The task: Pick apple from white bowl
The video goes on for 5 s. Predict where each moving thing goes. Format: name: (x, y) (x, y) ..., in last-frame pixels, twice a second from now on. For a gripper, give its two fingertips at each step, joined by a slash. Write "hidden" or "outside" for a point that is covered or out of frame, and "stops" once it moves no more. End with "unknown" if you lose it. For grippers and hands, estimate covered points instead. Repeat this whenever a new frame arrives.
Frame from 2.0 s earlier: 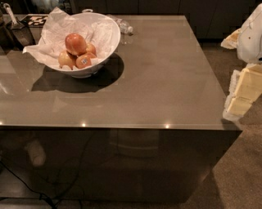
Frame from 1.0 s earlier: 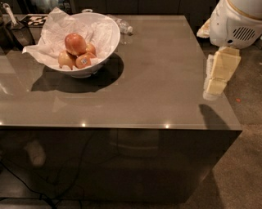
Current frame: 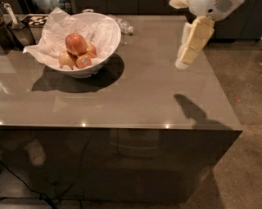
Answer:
robot gripper: (181, 67)/(170, 4) (164, 62)/(156, 8) (147, 58)/(142, 12) (142, 55)/(137, 9) (135, 50)/(131, 5) (126, 45)/(124, 1) (123, 44)/(120, 0) (108, 42)/(106, 0) (97, 44)/(94, 4) (88, 49)/(84, 10) (84, 50)/(80, 11)

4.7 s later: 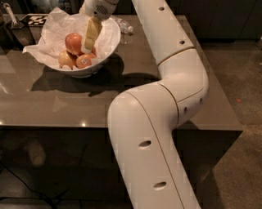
robot gripper: (86, 51)/(80, 11) (83, 52)/(79, 13) (77, 58)/(77, 20) (77, 60)/(76, 23) (79, 60)/(79, 24) (82, 61)/(82, 26) (82, 63)/(82, 28) (80, 60)/(80, 31) (78, 57)/(80, 34) (78, 55)/(80, 37) (79, 53)/(81, 34)

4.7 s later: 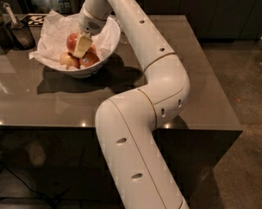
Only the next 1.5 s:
red apple: (77, 44) (79, 39) (76, 33) (71, 27)
robot gripper: (78, 56)/(80, 37) (79, 51)/(81, 33) (77, 46)/(78, 27) (72, 40)/(74, 20)

